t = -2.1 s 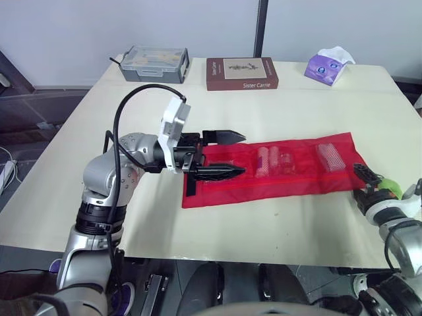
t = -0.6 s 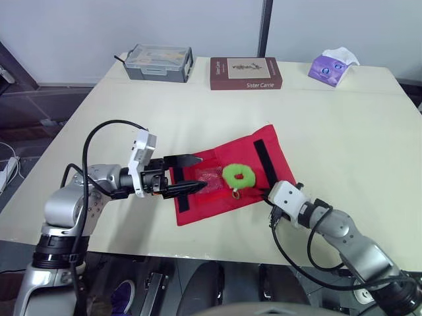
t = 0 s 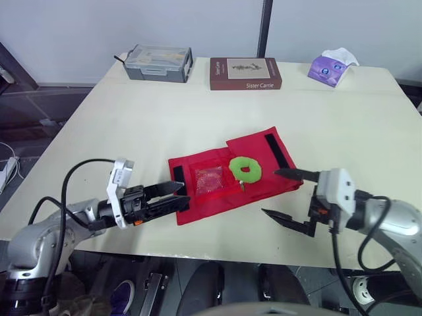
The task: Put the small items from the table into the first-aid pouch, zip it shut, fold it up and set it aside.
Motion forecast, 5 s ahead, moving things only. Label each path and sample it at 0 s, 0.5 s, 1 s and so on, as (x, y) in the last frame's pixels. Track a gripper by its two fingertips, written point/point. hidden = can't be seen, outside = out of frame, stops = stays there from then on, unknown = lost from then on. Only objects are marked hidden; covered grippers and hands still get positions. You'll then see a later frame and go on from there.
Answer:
red first-aid pouch: (236, 176) (239, 176) (241, 175) (242, 174) (228, 167) (223, 172) (221, 169) (225, 166) (241, 173) (247, 175) (248, 174)
left gripper: (191, 198)/(185, 184) (180, 207)/(182, 203) (193, 204)/(192, 205) (204, 207)/(201, 210) (182, 188)/(180, 190) (171, 189)/(169, 190) (173, 172)/(171, 174) (189, 155)/(187, 157) (235, 167)/(233, 168) (265, 171)/(263, 172) (268, 165)/(265, 163)
right gripper: (261, 209)/(274, 172) (299, 196)/(311, 151) (300, 197)/(313, 153) (300, 195)/(315, 153) (286, 178)/(295, 157) (282, 166)/(282, 158) (274, 169)/(272, 166) (265, 178)/(264, 176) (263, 180)/(262, 175) (264, 187)/(265, 176) (287, 186)/(287, 179)

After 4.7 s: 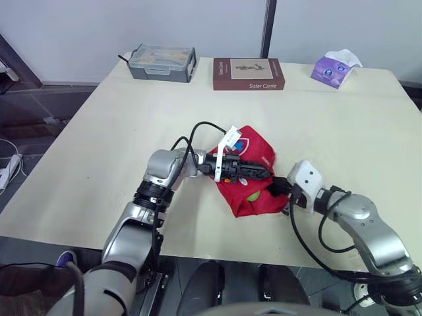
red first-aid pouch: (249, 176) (247, 173) (245, 174) (249, 177) (253, 179) (256, 182) (256, 184) (252, 182) (262, 180) (319, 180) (375, 179)
left gripper: (272, 173)/(270, 175) (266, 160)/(262, 155) (255, 146)/(247, 135) (262, 157)/(257, 151) (268, 168)/(266, 166) (274, 176)/(272, 173) (274, 181)/(272, 177) (248, 183)/(249, 169) (216, 192)/(216, 162) (232, 187)/(233, 156) (249, 183)/(250, 149)
right gripper: (266, 188)/(268, 178) (301, 184)/(299, 179) (279, 184)/(289, 173) (283, 189)/(293, 177) (286, 194)/(293, 182) (285, 197)/(286, 189) (283, 191)/(288, 184) (275, 180)/(285, 175) (276, 185)/(284, 186) (330, 188)/(337, 190) (384, 191)/(390, 193)

